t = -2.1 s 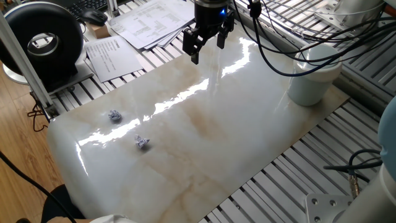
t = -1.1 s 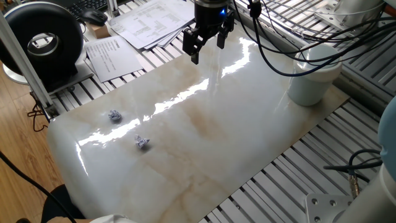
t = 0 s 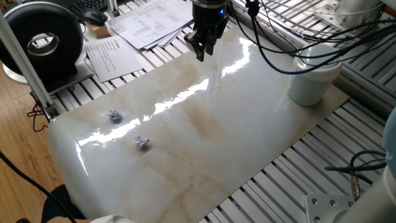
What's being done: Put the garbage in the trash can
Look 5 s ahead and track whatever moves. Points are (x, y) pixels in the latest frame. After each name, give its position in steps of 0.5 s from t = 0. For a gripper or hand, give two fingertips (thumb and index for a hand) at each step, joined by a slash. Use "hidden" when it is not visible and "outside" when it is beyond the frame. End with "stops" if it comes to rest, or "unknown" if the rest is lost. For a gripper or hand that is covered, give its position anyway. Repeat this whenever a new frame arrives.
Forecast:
gripper: (200, 60)/(209, 53) (196, 57)/(207, 49) (195, 57)/(205, 49) (196, 60)/(205, 53) (194, 62)/(203, 55) (189, 66)/(191, 65) (185, 79)/(197, 71) (166, 93)/(179, 83) (157, 106)/(172, 95) (150, 118)/(166, 106) (142, 129)/(158, 116)

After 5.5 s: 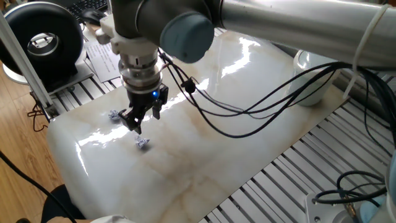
crumpled paper ball: (142, 142) (142, 142) (142, 142) (142, 142) (142, 142) (142, 142) (142, 140) (146, 129) (157, 119) (177, 108) (194, 99)
gripper: (139, 131)/(156, 118) (135, 139)/(152, 127) (132, 144)/(148, 131) (133, 145)/(148, 132) (134, 147)/(148, 135) (137, 148)/(149, 137) (140, 141)/(141, 141) (143, 132)/(143, 132) (151, 122)/(151, 121) (180, 108)/(180, 107) (194, 99)/(194, 98)

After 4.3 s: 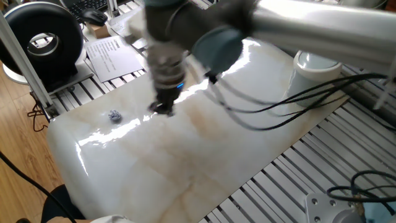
crumpled paper ball: (170, 111) (187, 103) (204, 94) (223, 86) (244, 81) (258, 80) (269, 79) (279, 77) (286, 70) (292, 64) (298, 60)
gripper: (169, 112)/(170, 112) (187, 103)/(187, 103) (214, 90)/(214, 89) (216, 87)/(216, 86) (242, 80)/(242, 80) (247, 85)/(247, 85) (263, 81)/(263, 81) (277, 80)/(278, 79) (284, 75)/(284, 75) (290, 64)/(290, 63) (293, 57)/(293, 57)

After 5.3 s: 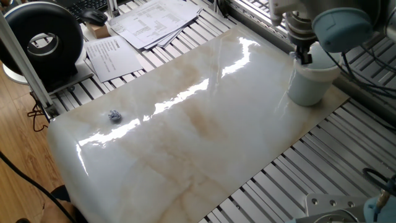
crumpled paper ball: (301, 58) (307, 61) (307, 63) (304, 65) (300, 67) (301, 67) hidden hidden hidden hidden hidden
small pale green swing-lid trash can: (313, 75) (313, 75) (312, 75) (309, 75) (304, 74) stops
human hand: (74, 210)/(64, 201) (74, 210)/(64, 201) (74, 210)/(64, 201) (74, 210)/(64, 201) (74, 210)/(64, 201) (74, 210)/(64, 201) (74, 210)/(64, 201) (74, 210)/(64, 201) (72, 207)/(64, 196) (69, 198)/(64, 184) (69, 197)/(63, 183)
gripper: (298, 57)/(298, 57) (307, 61)/(306, 60) (306, 65)/(304, 60) (306, 72)/(300, 54) (305, 71)/(299, 53) (308, 69)/(302, 53) (308, 69)/(303, 54) (301, 71)/(296, 58) (289, 79)/(286, 66) (269, 85)/(269, 85) (241, 90)/(241, 90)

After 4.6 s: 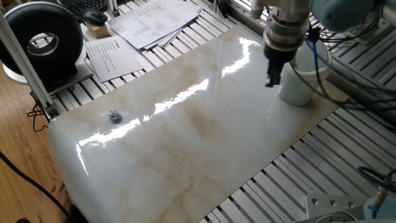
gripper: (269, 86)/(269, 85) (239, 90)/(239, 90) (222, 96)/(230, 80) (195, 96)/(205, 82) (187, 97)/(197, 83) (157, 94)/(168, 81) (141, 94)/(153, 81) (135, 95)/(147, 82) (126, 107)/(139, 95) (123, 112)/(135, 100) (117, 113)/(130, 101)

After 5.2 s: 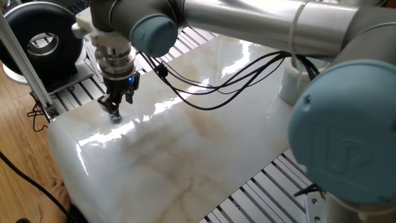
crumpled paper ball: (114, 115) (115, 116) (115, 116) (114, 116) (118, 114) (140, 104) (162, 93) (179, 87) (201, 82) (223, 77) (239, 72)
gripper: (117, 115)/(129, 103) (114, 118)/(127, 106) (108, 118)/(121, 107) (109, 118)/(117, 112) (115, 115)/(116, 115) (127, 108)/(128, 107) (143, 96)/(143, 96) (173, 89)/(173, 88) (192, 84)/(193, 83) (219, 78)/(219, 78) (234, 73)/(234, 72)

